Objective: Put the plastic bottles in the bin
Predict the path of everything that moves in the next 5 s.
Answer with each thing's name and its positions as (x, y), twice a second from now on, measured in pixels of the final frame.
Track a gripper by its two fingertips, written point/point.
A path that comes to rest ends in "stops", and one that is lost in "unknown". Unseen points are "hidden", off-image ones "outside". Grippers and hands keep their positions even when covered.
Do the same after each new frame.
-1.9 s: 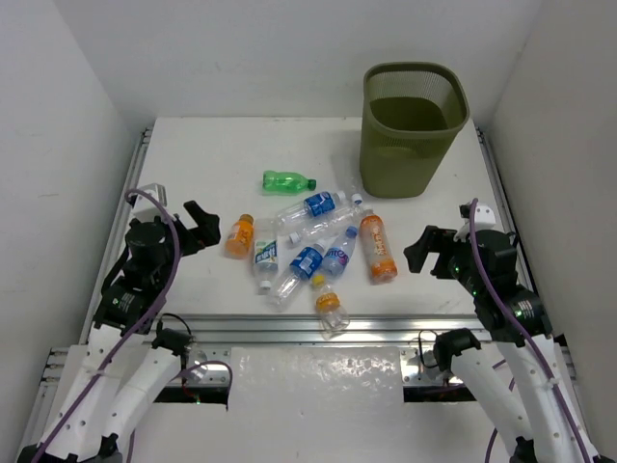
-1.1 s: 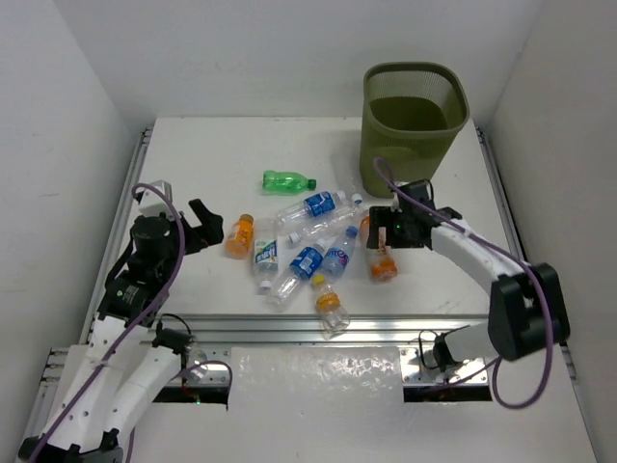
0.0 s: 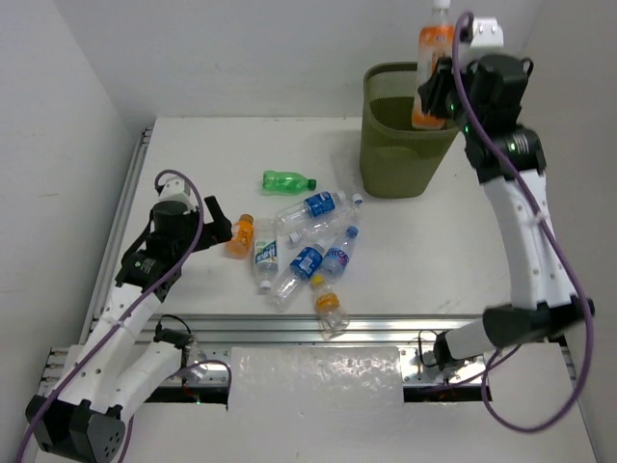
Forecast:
tall orange-label bottle: (433, 68) (410, 115) (410, 144) hidden hidden hidden (408, 147) (394, 133) (405, 149) hidden hidden
short orange bottle: (239, 236) (239, 236) (239, 236) (229, 228) (280, 197) (300, 192) (407, 51) (423, 99) hidden hidden hidden
clear bottle with white-green label: (265, 255) (265, 255) (265, 255) (265, 255) (265, 255) (265, 255) (265, 255) (265, 255) (258, 246) (279, 205) (323, 197)
robot's left gripper: (195, 232)/(227, 223) (202, 230)/(234, 221) (218, 241)/(248, 234) (222, 246)/(237, 242) (284, 203)/(291, 207) (302, 210)/(311, 216) (244, 222)/(274, 212) (243, 254)/(275, 247) (247, 258)/(261, 255) (290, 218)/(300, 222) (316, 224)/(324, 235)
robot's right gripper: (424, 87)/(436, 87) (403, 83)/(439, 83) (393, 103)/(426, 103) (357, 157)/(383, 152) (293, 207)/(301, 195) (296, 192)/(298, 189) (406, 43)/(420, 45) (406, 101)/(437, 112) (360, 123)/(390, 121) (298, 195)/(302, 183) (301, 202)/(298, 193)

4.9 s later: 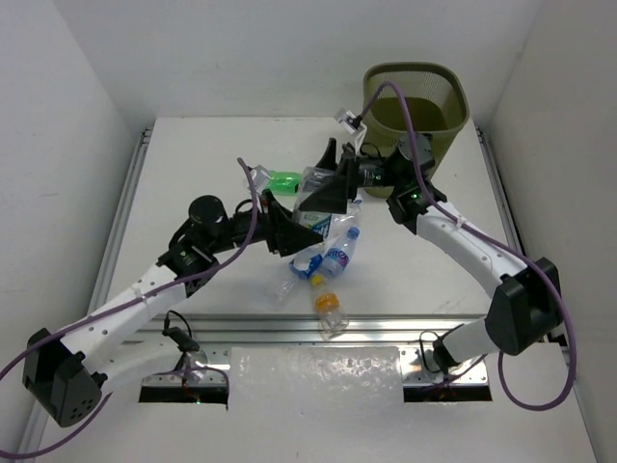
clear bottle with white-green label: (312, 214) (382, 104) (414, 133) hidden hidden hidden hidden hidden (405, 149) stops
blue-label bottle with white cap: (297, 273) (297, 273) (301, 270) (296, 270) (309, 251) (332, 212) (354, 176) (381, 139) (403, 116) (402, 127) (402, 127)
blue-label bottle with white cap: (309, 208) (309, 208) (311, 207) (308, 204) (307, 197) stops
robot's left gripper: (316, 227)/(321, 234) (260, 207)/(290, 205) (266, 260)/(298, 266) (270, 280)/(295, 289) (277, 277)/(294, 283) (312, 236)/(327, 244) (320, 214)/(348, 224) (286, 246)/(319, 240) (242, 232)/(277, 219) (211, 231)/(248, 222) (209, 231)/(246, 224)
robot's right gripper: (300, 206)/(295, 191) (367, 85)/(386, 84) (413, 69)/(451, 73) (395, 109)/(432, 111) (373, 148)/(406, 147) (329, 206)/(339, 198) (336, 185)/(342, 181) (419, 47)/(439, 50) (380, 135)/(416, 132) (321, 291)/(349, 275) (315, 311)/(329, 302)

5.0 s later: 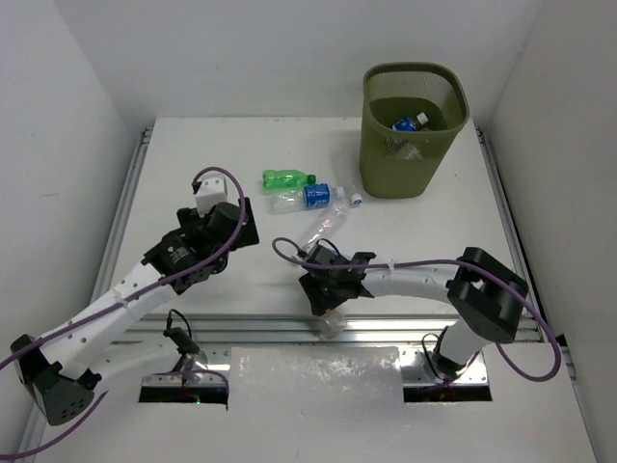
small bottle with yellow cap: (328, 305) (360, 226) (393, 147) (395, 133) (388, 145) (388, 145) (388, 145) (388, 145) hidden (388, 145) (388, 145)
small bottle with blue cap: hidden hidden (343, 265) (345, 265) (346, 265) (362, 265) (356, 198) (360, 186) (378, 164) (410, 102) (403, 122)
robot's left gripper: (209, 231)/(246, 224) (213, 231)/(250, 225) (251, 236)/(285, 241) (320, 252)/(339, 282) (336, 236)/(346, 268) (347, 263)/(349, 272) (354, 198)/(365, 206) (367, 197)/(372, 206) (357, 174)/(377, 192) (293, 212)/(325, 222) (307, 233)/(331, 252)
robot's right gripper: (315, 311)/(329, 302) (322, 204)/(339, 196) (395, 79)/(433, 79) (419, 132)/(461, 131) (415, 168)/(454, 166) (419, 169)/(459, 167) (419, 171)/(456, 169) (367, 162)/(381, 152) (373, 154)/(378, 151) (431, 53)/(448, 57) (428, 88)/(465, 97)

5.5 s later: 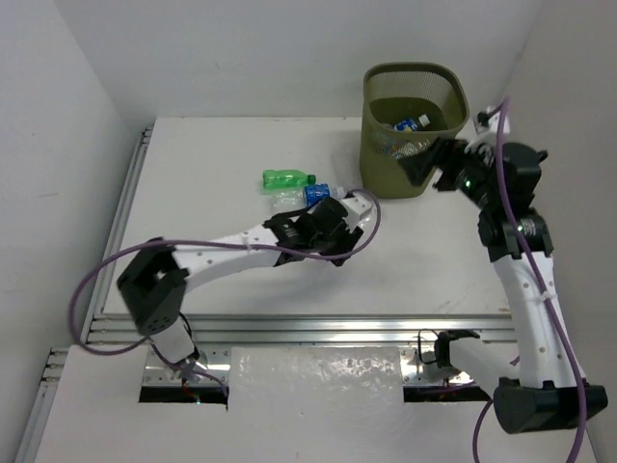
clear unlabelled bottle: (335, 228) (375, 173) (396, 150) (418, 128) (428, 116) stops
blue-label bottle with white cap: (306, 198) hidden hidden hidden (306, 198) (305, 215) (304, 243) (313, 247) (338, 203) (409, 99) (409, 124)
robot's left gripper: (337, 243)/(347, 251) (375, 208)/(384, 217) (318, 188)/(351, 194) (251, 200)/(279, 180) (275, 197)/(291, 169) (286, 213)/(293, 203) (296, 231)/(305, 226) (321, 235)/(325, 241) (310, 200)/(328, 214) (251, 214)/(280, 199) (257, 195)/(279, 169)
robot's right gripper: (401, 158)/(431, 159) (375, 196)/(388, 190) (408, 114)/(419, 114) (426, 54)/(463, 62) (428, 114)/(465, 125) (410, 144)/(442, 153) (356, 184)/(374, 181) (309, 219)/(318, 208) (321, 196)/(325, 193) (466, 19)/(481, 23) (418, 86)/(455, 90)

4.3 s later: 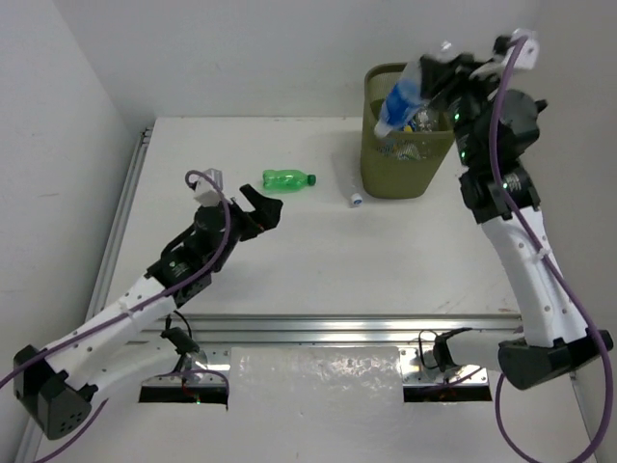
blue-label bottle with white cap: (409, 92) (409, 116) (405, 128) (402, 127) stops
green bottle: (288, 179) (288, 179) (288, 179) (292, 183) (294, 197) (297, 216) (324, 199) (386, 115) (410, 114) (424, 120) (431, 119)
robot's left gripper: (252, 213)/(280, 202) (254, 199)/(280, 176) (269, 195)/(285, 169) (267, 188)/(281, 164) (275, 193)/(285, 180) (299, 197)/(307, 195) (291, 189)/(312, 182) (196, 199)/(230, 182) (184, 237)/(222, 227) (191, 234)/(229, 226) (193, 233)/(231, 226)
robot's right gripper: (429, 58)/(441, 60) (423, 75)/(460, 80) (430, 98)/(470, 100) (388, 148)/(418, 147) (362, 173)/(386, 169) (307, 230)/(321, 221) (304, 229)/(311, 225) (415, 70)/(433, 71) (354, 110)/(392, 100) (302, 155)/(331, 139) (336, 170)/(362, 158)

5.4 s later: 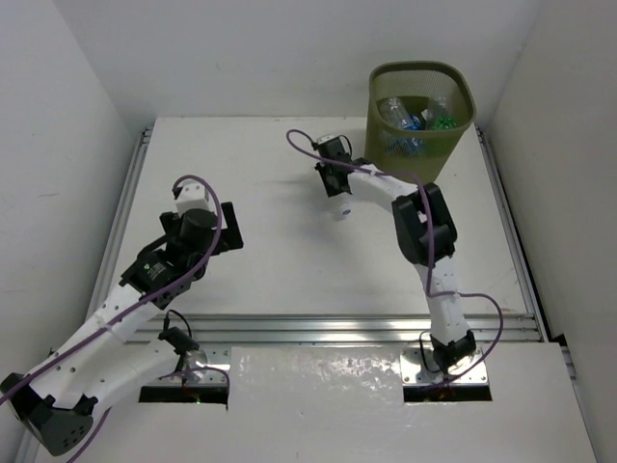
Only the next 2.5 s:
clear bottle with blue-white cap: (338, 188) (358, 85) (413, 106) (418, 106) stops
robot's left gripper: (196, 233)/(233, 227) (197, 233)/(234, 227) (199, 233)/(236, 227) (169, 230)/(205, 216) (157, 233)/(192, 216) (163, 234)/(199, 220)
robot's right gripper: (332, 188)/(337, 186) (358, 86)/(374, 81) (400, 91)/(433, 92) (422, 135)/(461, 136) (408, 246)/(442, 245) (413, 256)/(448, 254)

